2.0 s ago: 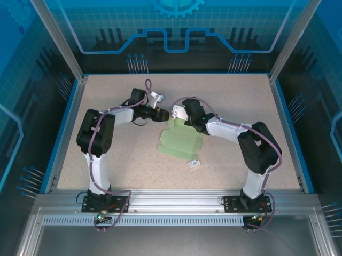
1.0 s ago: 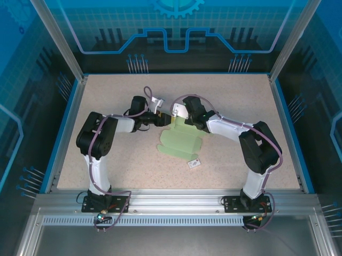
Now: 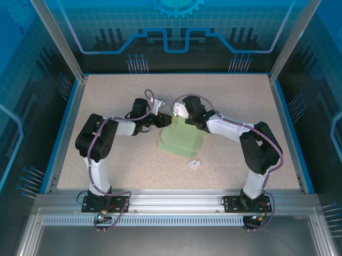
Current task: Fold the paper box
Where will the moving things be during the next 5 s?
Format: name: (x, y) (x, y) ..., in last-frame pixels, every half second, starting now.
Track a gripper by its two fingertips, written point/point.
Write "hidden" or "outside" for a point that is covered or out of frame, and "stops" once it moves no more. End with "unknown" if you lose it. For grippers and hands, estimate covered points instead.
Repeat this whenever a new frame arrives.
robot's right gripper: (191, 110)/(191, 110) (189, 110)/(189, 109) (189, 110)/(189, 110) (189, 112)/(190, 111) (190, 112)/(190, 111) (188, 113)/(188, 113) stops

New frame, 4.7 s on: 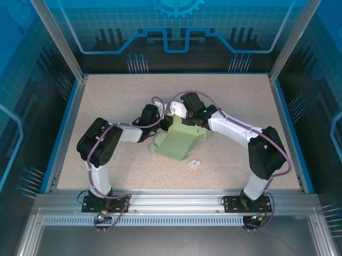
robot's left gripper: (171, 118)/(172, 119) (170, 118)/(171, 118) (166, 122)/(170, 123) (167, 119)/(171, 120) (167, 118)/(169, 118) (167, 119)/(172, 121) (167, 118)/(172, 120) (155, 108)/(162, 109) (157, 104)/(165, 103) (161, 109)/(166, 109) (163, 109)/(166, 109)
robot's right gripper: (186, 114)/(187, 111) (187, 113)/(187, 113) (186, 114)/(186, 114) (186, 114)/(186, 114) (185, 115)/(185, 114) (186, 113)/(186, 113) (186, 114)/(186, 114) (185, 113)/(185, 113) (180, 113)/(181, 113) stops

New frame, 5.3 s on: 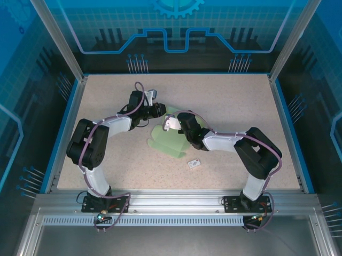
robot's left gripper: (163, 110)/(166, 109) (157, 108)/(164, 107) (156, 116)/(163, 116) (164, 118)/(169, 120) (167, 119)/(169, 120) (167, 119)/(167, 119) (163, 115)/(164, 115) (162, 118)/(163, 118) (161, 118)/(162, 119) (160, 117)/(160, 117) (159, 116)/(160, 116)
robot's right gripper: (182, 114)/(182, 114) (182, 115)/(182, 115) (184, 115)/(184, 114) (185, 116)/(185, 115) (185, 115)/(185, 115) (184, 116)/(186, 111) (184, 115)/(193, 106) (188, 119)/(197, 114) (183, 120)/(190, 118) (184, 122)/(192, 121) (189, 131)/(199, 130)

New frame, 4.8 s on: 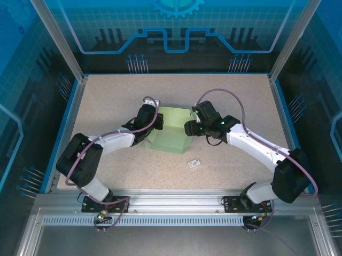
robot's right gripper: (188, 128)/(198, 127) (188, 131)/(198, 132) (184, 128)/(193, 128) (181, 130)/(189, 128) (188, 126)/(197, 123) (211, 119)/(220, 119) (194, 122)/(201, 120) (187, 122)/(193, 120) (186, 120)/(191, 118) (190, 118)/(192, 117) (193, 117)/(196, 116)

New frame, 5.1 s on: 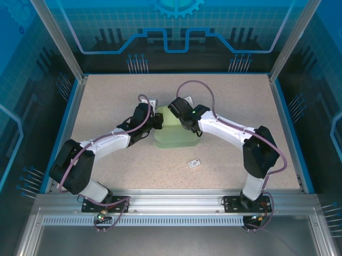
robot's right gripper: (193, 117)/(197, 116) (192, 118)/(196, 116) (190, 123)/(195, 121) (193, 120)/(195, 119) (194, 119)/(197, 118) (191, 120)/(196, 119) (184, 118)/(193, 116) (187, 113)/(197, 111) (188, 116)/(193, 114) (191, 115)/(194, 114) (183, 118)/(193, 114)

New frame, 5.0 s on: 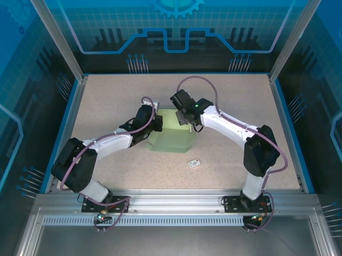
light green paper box: (173, 130) (169, 129) (166, 128) (163, 127) (166, 128) (168, 130) (168, 130) (168, 131) (169, 132) (172, 131) (175, 128)
robot's left gripper: (159, 119)/(160, 119) (151, 122)/(152, 122) (153, 122)/(154, 122) (154, 124)/(155, 124) (155, 125)/(157, 125) (154, 116)/(161, 118) (134, 104)/(144, 104) (129, 131)/(138, 130) (141, 133)/(149, 131) (150, 121)/(158, 119) (153, 110)/(161, 108)
robot's right gripper: (183, 118)/(193, 114) (188, 112)/(199, 110) (193, 121)/(204, 118) (197, 123)/(207, 120) (196, 125)/(206, 123) (195, 126)/(206, 124) (181, 118)/(191, 116) (174, 126)/(183, 124) (176, 135)/(184, 135) (186, 132)/(195, 131) (189, 154)/(202, 149)

